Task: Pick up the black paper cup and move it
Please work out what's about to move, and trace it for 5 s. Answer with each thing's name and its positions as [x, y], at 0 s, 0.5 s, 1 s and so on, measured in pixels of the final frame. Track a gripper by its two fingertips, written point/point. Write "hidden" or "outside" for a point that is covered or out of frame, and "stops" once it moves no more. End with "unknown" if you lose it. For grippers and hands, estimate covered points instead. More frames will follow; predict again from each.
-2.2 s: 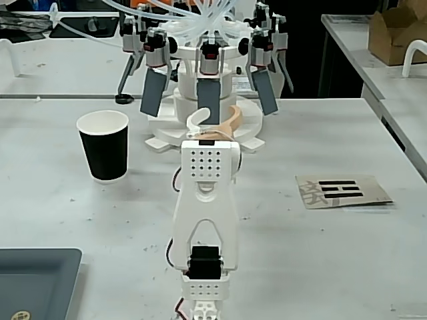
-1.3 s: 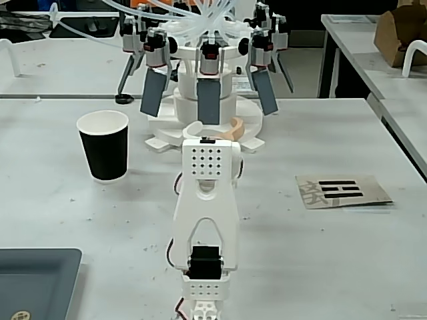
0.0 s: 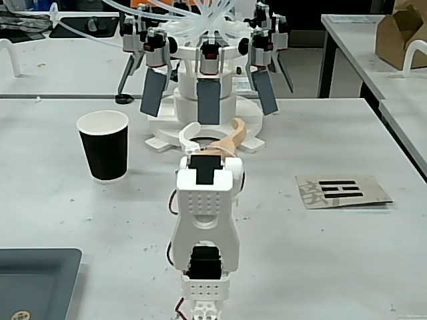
white and tan robot gripper: [197, 125]/[234, 121] [189, 134]/[230, 129] [171, 145]/[219, 137] [140, 156]/[200, 141] [109, 159]/[179, 133] [84, 152]/[159, 119] [68, 147]/[143, 113] [60, 147]/[132, 114] [65, 143]/[135, 113] [69, 143]/[137, 116] [67, 143]/[133, 117]

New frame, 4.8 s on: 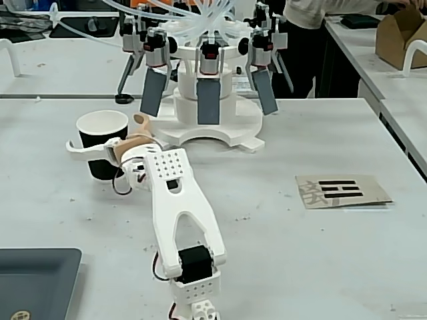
black paper cup: [104, 145] [104, 145] [105, 145] [105, 145] [105, 145] [108, 142] [117, 133] [125, 129] [130, 129] [143, 133] [157, 139]
white and tan robot gripper: [69, 143]/[136, 117] [63, 143]/[129, 117] [59, 147]/[124, 121] [64, 144]/[123, 122] [75, 137]/[123, 122] [85, 131]/[123, 122] [97, 121]/[130, 115] [105, 117]/[138, 110] [109, 117]/[143, 109] [121, 122]/[157, 114] [135, 129]/[172, 121]

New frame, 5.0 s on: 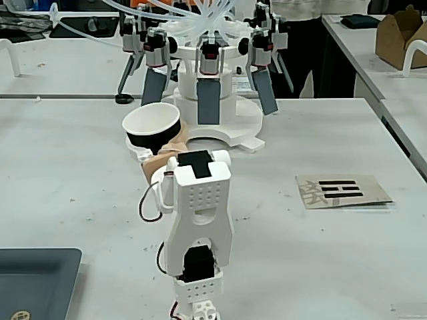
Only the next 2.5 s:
black paper cup: [157, 139] [176, 140] [194, 140] [206, 137] [214, 129] [214, 125]
white and tan robot gripper: [135, 129]/[172, 121] [155, 129]/[192, 123] [175, 130]/[213, 124] [189, 127]/[226, 122] [197, 118]/[234, 114] [198, 114]/[233, 110]

